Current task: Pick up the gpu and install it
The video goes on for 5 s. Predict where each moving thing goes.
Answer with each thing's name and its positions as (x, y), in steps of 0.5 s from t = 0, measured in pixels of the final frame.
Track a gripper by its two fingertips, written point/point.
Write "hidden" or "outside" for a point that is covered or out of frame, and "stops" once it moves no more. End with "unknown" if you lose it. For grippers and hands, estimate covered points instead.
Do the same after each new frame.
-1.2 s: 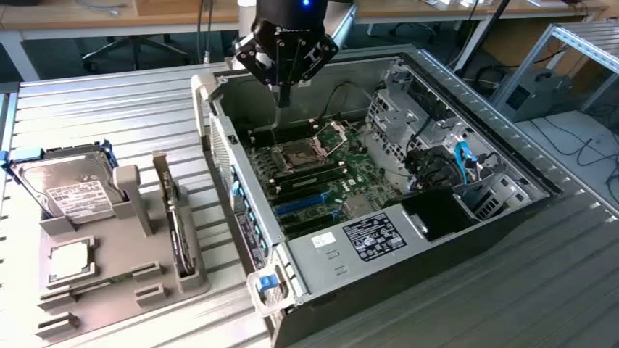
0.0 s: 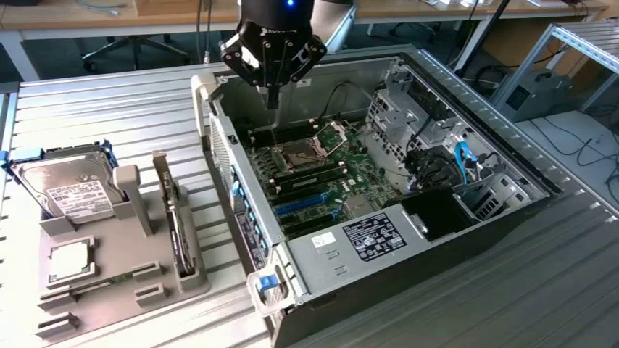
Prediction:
gripper: (271, 105)/(270, 105) (268, 105)/(268, 106) (265, 106)/(265, 106) (262, 107)/(262, 107) (260, 107)/(260, 107) (258, 107)/(258, 107) (254, 108)/(253, 108) (225, 113)/(224, 113) (220, 114)/(220, 114) (218, 114)/(217, 114) (213, 115)/(213, 115)

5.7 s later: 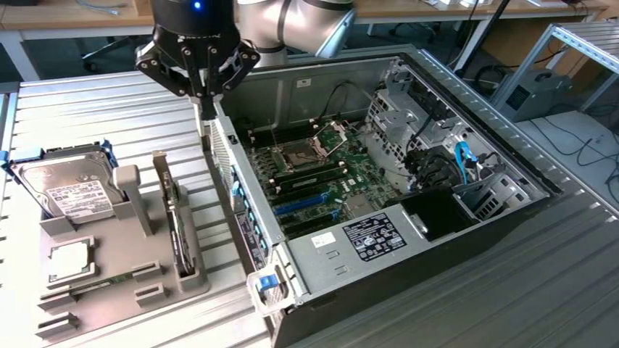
gripper: (209, 116)/(209, 116) (205, 117)/(204, 117) (202, 117)/(201, 117) (197, 118)/(197, 118) (193, 119)/(193, 119) (190, 119)/(189, 119) (186, 120)/(186, 120) (183, 120)/(183, 120) (180, 121)/(179, 121) (176, 122)/(175, 122) (171, 123)/(170, 123)

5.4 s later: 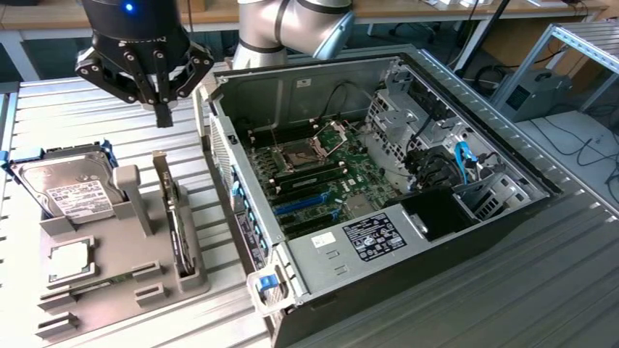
gripper: (167, 123)/(166, 123) (162, 124)/(162, 124) (160, 126)/(160, 126) (161, 131)/(161, 131) (162, 133)/(161, 133) (162, 135)/(162, 135) (163, 137)/(162, 137) (163, 139)/(162, 139) stops

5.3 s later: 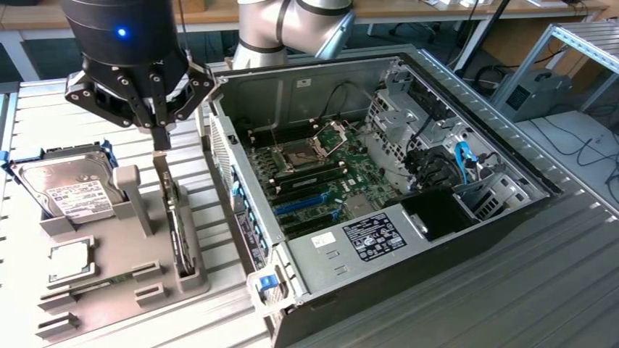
gripper: (164, 145)/(164, 145) (164, 147)/(164, 148) (165, 149)/(164, 149) (165, 150)/(164, 150) (165, 152)/(165, 152) (165, 153)/(165, 153) (166, 154)/(165, 155) (166, 156)/(165, 156) stops

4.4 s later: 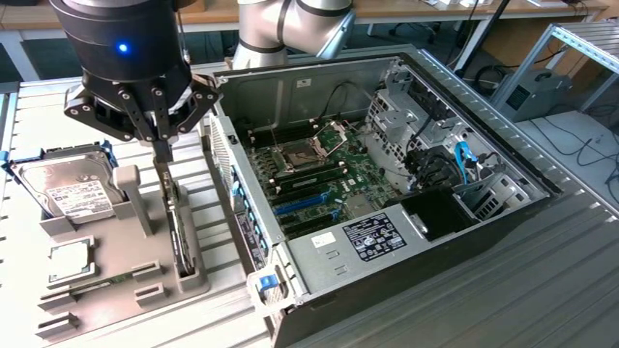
gripper: (166, 158)/(166, 158) (166, 159)/(166, 160) (167, 161)/(166, 161) (167, 162)/(166, 162) (167, 164)/(166, 164) (167, 165)/(167, 165) (167, 166)/(167, 167) stops

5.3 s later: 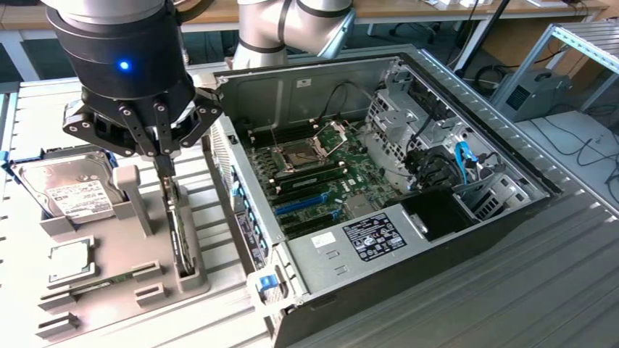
gripper: (168, 172)/(168, 172) (168, 173)/(168, 174) (169, 175)/(168, 175) (169, 177)/(168, 177) (169, 179)/(169, 179) (169, 180)/(169, 180) (169, 180)/(169, 180) (169, 180)/(169, 180) (176, 178)/(162, 181) (188, 175)/(150, 183) (188, 177)/(150, 184)

